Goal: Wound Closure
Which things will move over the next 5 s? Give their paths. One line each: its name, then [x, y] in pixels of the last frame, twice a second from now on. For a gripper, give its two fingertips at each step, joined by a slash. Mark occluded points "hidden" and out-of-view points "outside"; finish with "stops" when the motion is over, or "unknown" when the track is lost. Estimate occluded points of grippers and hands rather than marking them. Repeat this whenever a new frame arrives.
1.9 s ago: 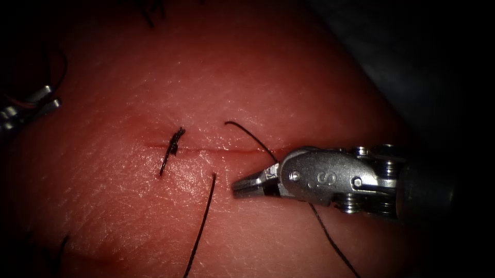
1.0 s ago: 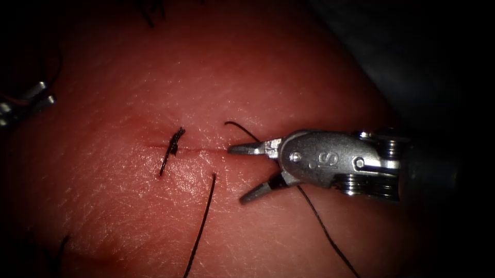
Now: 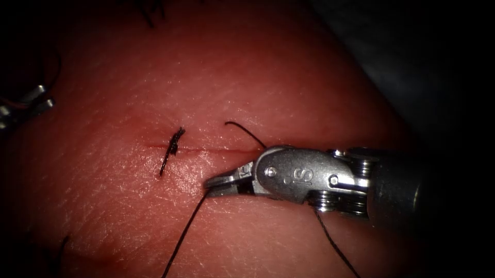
black suture thread: [207, 192] [209, 198] [211, 197] [230, 195] [231, 191] [231, 189] [231, 189] [231, 189] [225, 190] [217, 190] [210, 191]
curved suture needle: [7, 99] [14, 89] [19, 85] [19, 85] [19, 86] [19, 88] stops
left gripper: [43, 88]/[53, 103] [57, 81]/[66, 95] [64, 77]/[72, 91] [64, 77]/[73, 91] [63, 79]/[71, 92] [64, 82]/[72, 95] stops
right gripper: [204, 184]/[207, 192] [185, 239]/[188, 248] outside outside outside outside [146, 231]/[170, 277] [173, 188]/[194, 241] [179, 197]/[194, 240] [177, 222]/[187, 250] [174, 247]/[180, 260]

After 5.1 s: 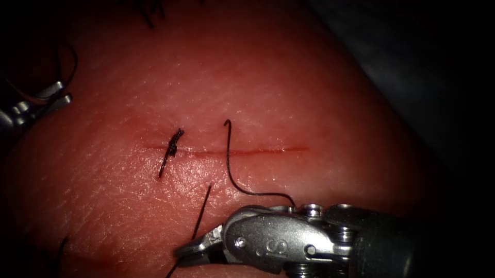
black suture thread: [209, 191] [207, 191] [178, 185] [176, 184] [175, 182] [175, 181] [175, 181] [175, 181] [175, 181] [175, 181] [170, 181]
curved suture needle: [18, 90] [20, 92] [22, 92] [22, 91] [23, 90] [25, 92] [27, 94] [37, 93] [56, 88] [61, 88] [65, 86]
left gripper: [62, 85]/[70, 98] [64, 87]/[73, 100] [66, 87]/[75, 101] [67, 86]/[76, 100] [68, 85]/[77, 98] [71, 88]/[80, 101] [75, 91]/[84, 105] [86, 94]/[94, 108] [102, 93]/[109, 107] [108, 94]/[114, 109] [111, 93]/[116, 108]
right gripper: [174, 253]/[179, 262] outside outside outside outside outside [248, 167]/[261, 224] [232, 162]/[241, 213] [206, 162]/[209, 200] [196, 181]/[199, 191] [188, 241]/[190, 250]

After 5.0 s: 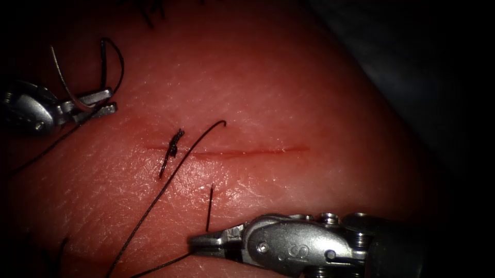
black suture thread: [170, 181] [164, 178] [158, 176] [153, 171] [147, 150] [154, 144] [157, 140] [157, 139] stops
curved suture needle: [65, 86] [63, 90] [60, 94] [39, 93] [6, 96] [5, 95] [13, 97] [21, 98] [26, 98] [29, 97] [30, 95]
left gripper: [111, 93]/[116, 108] [109, 96]/[114, 111] [106, 99]/[111, 114] [84, 95]/[89, 110] [42, 88]/[47, 103] [38, 84]/[44, 99] [55, 91]/[61, 106] [65, 96]/[70, 111] [71, 99]/[76, 114] [74, 97]/[80, 111] [76, 96]/[81, 110]
right gripper: [188, 241]/[190, 250] outside outside outside outside outside outside [217, 213]/[227, 254] [211, 146]/[219, 196] [198, 178]/[200, 185] [196, 212]/[198, 220]

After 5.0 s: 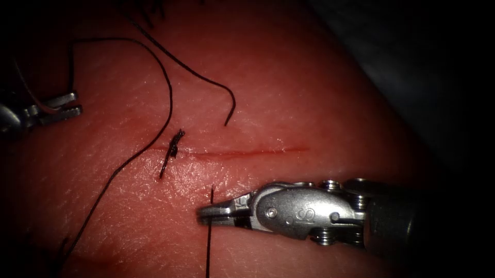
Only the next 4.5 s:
black suture thread: [159, 137] [158, 137] [157, 138] [153, 140] [151, 142] stops
left gripper: [76, 96]/[81, 110] [78, 98]/[83, 112] [79, 99]/[84, 114] [80, 100]/[85, 115] [81, 100]/[86, 115] [82, 99]/[88, 114] [82, 100]/[87, 115] [81, 103]/[86, 117] [80, 106]/[85, 120] [79, 107]/[85, 121]
right gripper: [196, 212]/[198, 220] outside outside outside outside outside outside outside outside [196, 228]/[210, 277]

